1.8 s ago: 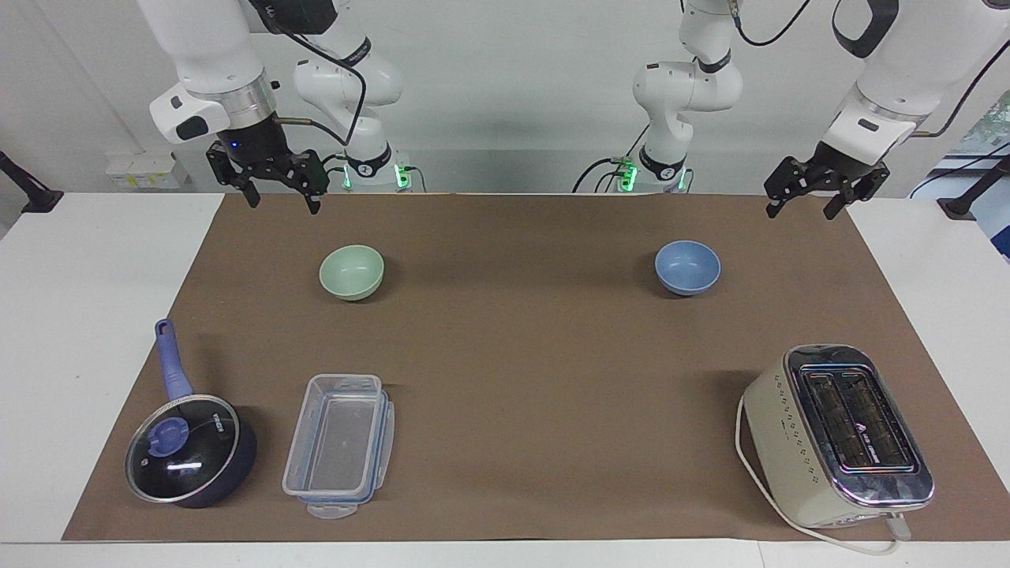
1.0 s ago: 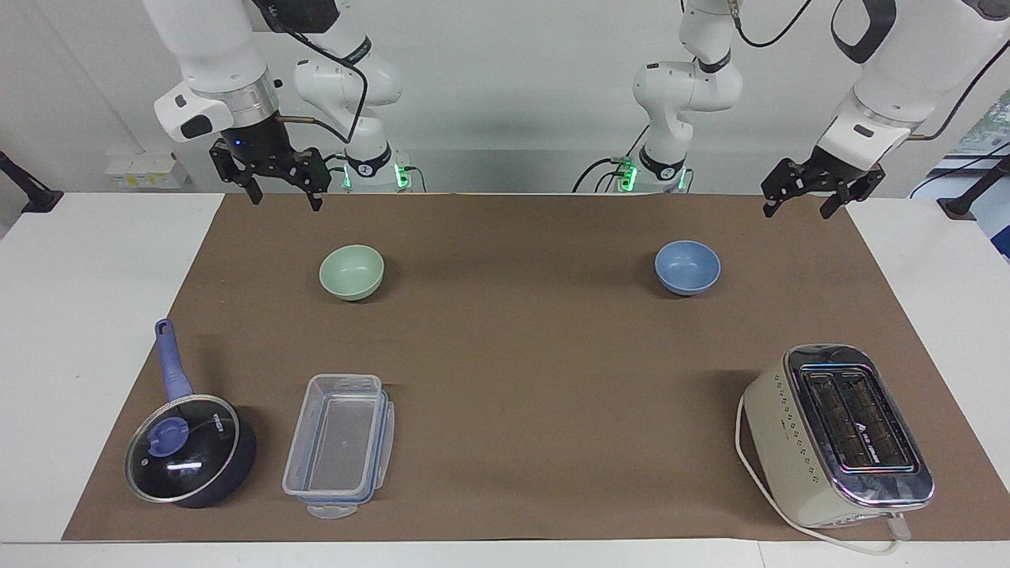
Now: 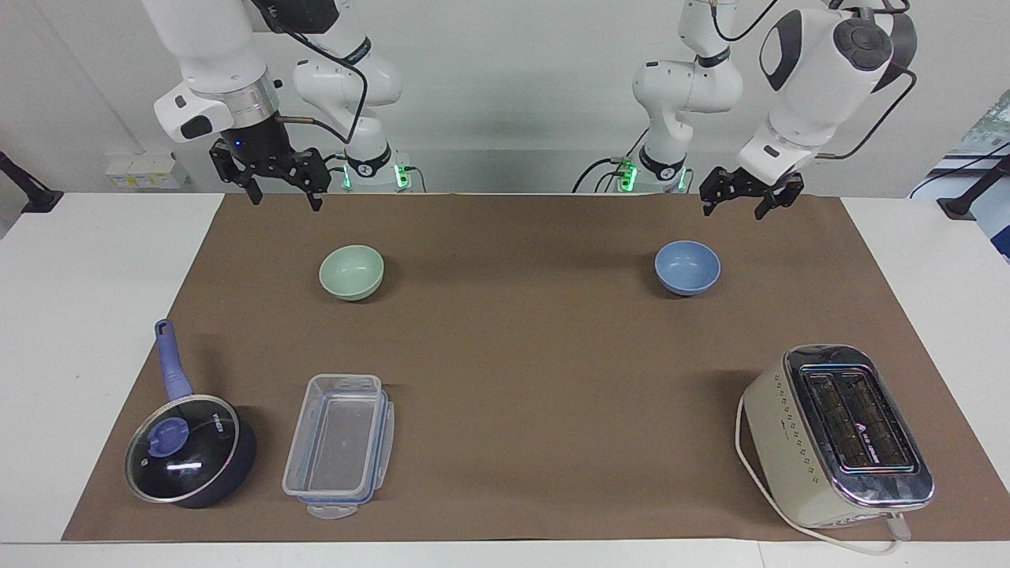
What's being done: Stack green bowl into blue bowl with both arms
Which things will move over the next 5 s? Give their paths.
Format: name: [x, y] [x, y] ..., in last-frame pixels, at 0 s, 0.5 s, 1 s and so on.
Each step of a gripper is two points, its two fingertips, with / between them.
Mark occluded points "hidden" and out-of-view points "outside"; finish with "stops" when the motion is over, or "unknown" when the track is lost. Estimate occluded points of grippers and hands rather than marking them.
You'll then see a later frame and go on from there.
blue bowl: [688, 268] [688, 268] [688, 268] [688, 268] [691, 268] [698, 265] [716, 244] [696, 228] [628, 230] [574, 241] [539, 252]
robot's left gripper: [709, 213]/[757, 216] [690, 225]/[734, 228] [694, 248]/[735, 251] [705, 264]/[744, 266] [703, 272]/[726, 273] [717, 274]/[721, 275] [746, 247]/[750, 248] [733, 236]/[738, 237] [656, 241]/[660, 242] [585, 253]/[588, 254] [556, 259]/[560, 261]

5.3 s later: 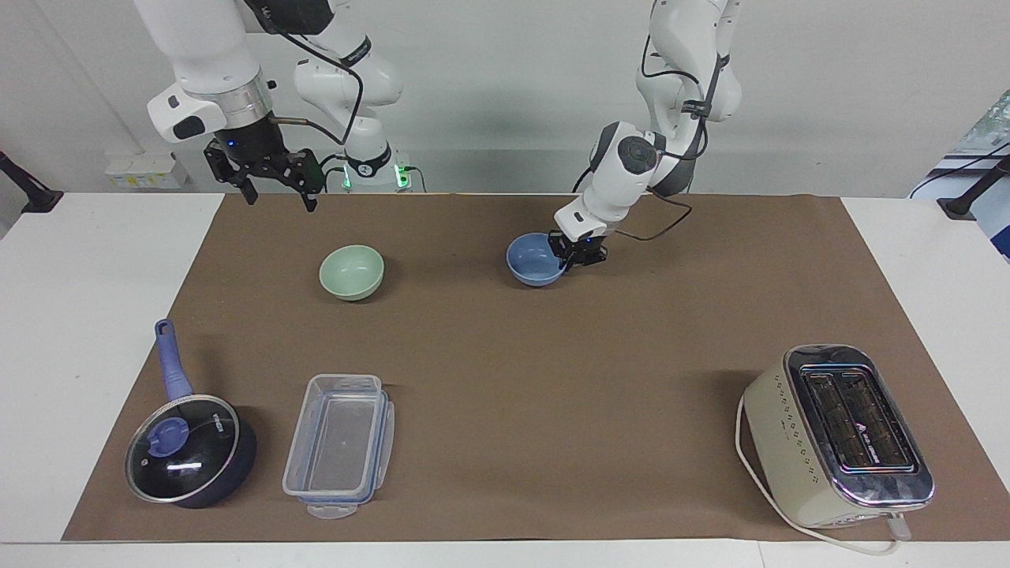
green bowl: [352, 273] [352, 273] [352, 273] [352, 273] [352, 273] [352, 273] [352, 273] [352, 273] [355, 273] [383, 262] [465, 243]
robot's left gripper: [559, 268]/[564, 270] [561, 266]/[593, 275] [626, 274]/[669, 283] [722, 261]/[773, 263] [772, 243]/[825, 243] [784, 237]/[840, 237] stops
robot's right gripper: [255, 200]/[310, 207] [255, 200]/[310, 207] [257, 200]/[311, 207] [263, 204]/[316, 210] [281, 237]/[329, 242] [300, 265]/[343, 268] [299, 275]/[340, 275] [307, 278]/[335, 277] [325, 278]/[330, 277] [355, 266]/[357, 266] [434, 246]/[435, 246]

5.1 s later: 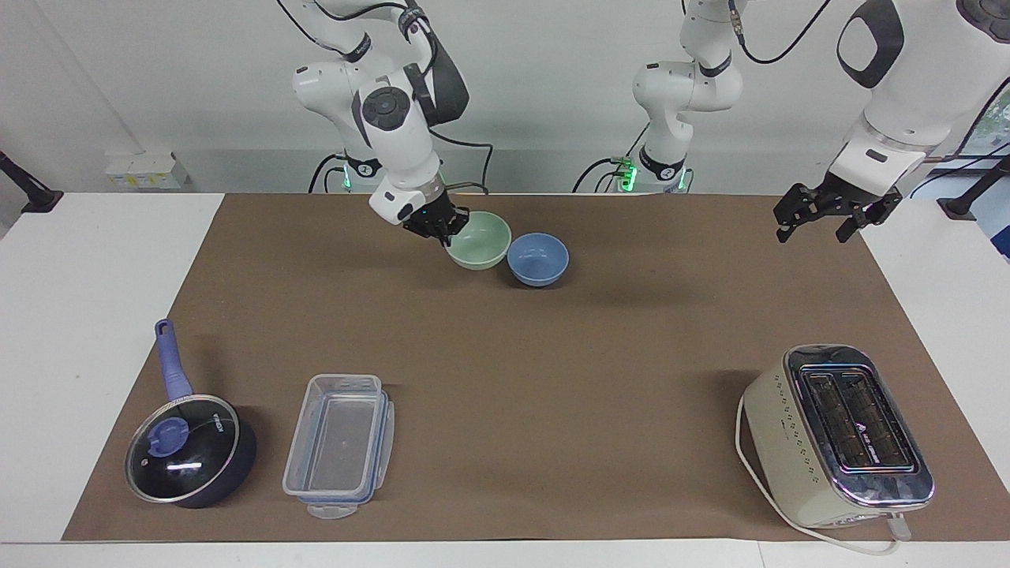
green bowl: [477, 240] [519, 240] [535, 243] [536, 247] stops
robot's right gripper: [446, 243]/[447, 243] [496, 243]/[497, 243] [504, 244]/[506, 244] [505, 251]/[507, 251] [507, 252]/[509, 252] [503, 251]/[517, 250] [487, 243]/[521, 241] [392, 243]/[437, 245] [283, 225]/[333, 232] [233, 198]/[289, 208] [236, 195]/[291, 205]

